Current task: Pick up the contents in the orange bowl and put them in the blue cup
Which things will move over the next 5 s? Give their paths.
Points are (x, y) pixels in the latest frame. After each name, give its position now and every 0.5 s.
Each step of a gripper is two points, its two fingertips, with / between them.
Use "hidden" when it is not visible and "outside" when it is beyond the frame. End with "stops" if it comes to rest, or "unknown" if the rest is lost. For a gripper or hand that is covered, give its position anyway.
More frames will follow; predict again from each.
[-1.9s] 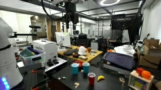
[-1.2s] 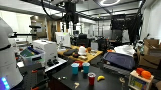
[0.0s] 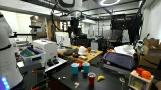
gripper: (76, 40)/(70, 38) (81, 46)/(75, 44) (83, 51)/(78, 50) (84, 54)/(79, 53) (83, 58)/(79, 56) (79, 60)/(75, 58) (77, 63)/(74, 61) (78, 64)/(74, 61) (78, 64)/(75, 62) (78, 63)/(77, 62) (81, 62)/(79, 61)

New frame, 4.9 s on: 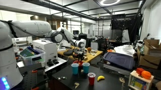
dark wrapped candy: (78, 63) (78, 63) (78, 63) (78, 63) (78, 63) (78, 63) (78, 63) (77, 61) (76, 58) (75, 56) (75, 55)
gripper: (81, 62)/(79, 61) (81, 62)/(81, 61) (81, 62)/(78, 61) (80, 63)/(76, 61) (78, 64)/(75, 63) (77, 64)/(76, 64) (77, 63)/(77, 63) (77, 59)/(77, 59) (74, 55)/(74, 55) (75, 55)/(74, 54) (76, 54)/(75, 54)

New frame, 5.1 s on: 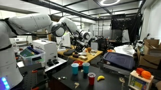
dark wrapped candy: (75, 55) (75, 55) (74, 57) (73, 59) (74, 63) (75, 64) (75, 64) (74, 64) hidden hidden hidden
gripper: (76, 54)/(76, 54) (76, 54)/(76, 54) (75, 55)/(75, 55) (72, 57)/(72, 57) (72, 60)/(72, 59) (74, 61)/(74, 61) (73, 62)/(73, 61) (73, 62)/(73, 61) (75, 62)/(72, 59) (77, 59)/(73, 55) (77, 61)/(72, 58)

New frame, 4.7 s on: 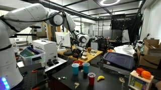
gripper: (77, 59)/(73, 56) (77, 62)/(73, 59) (78, 62)/(74, 59) (77, 63)/(73, 61) (78, 65)/(74, 62) (78, 65)/(74, 63) (78, 66)/(74, 63) (78, 66)/(74, 64) (77, 65)/(73, 63) stops

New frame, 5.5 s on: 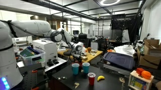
gripper: (79, 64)/(75, 62) (79, 65)/(75, 63) (80, 65)/(76, 63) (80, 65)/(75, 63) (80, 65)/(75, 63) (79, 65)/(75, 64) (78, 65)/(76, 64) (79, 65)/(77, 64) (79, 63)/(77, 62) (79, 61)/(77, 60) (79, 59)/(78, 58)

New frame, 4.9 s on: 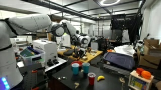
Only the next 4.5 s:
orange wrapped candy: (78, 60) (78, 60) (77, 60) (75, 61) (75, 63) (75, 65) hidden hidden hidden hidden
gripper: (79, 60)/(77, 58) (80, 60)/(78, 59) (79, 60)/(77, 59) (77, 61)/(75, 60) (76, 64)/(74, 62) (77, 64)/(75, 62) (80, 64)/(76, 60) (81, 62)/(76, 58) (79, 61)/(74, 58) (79, 63)/(74, 60)

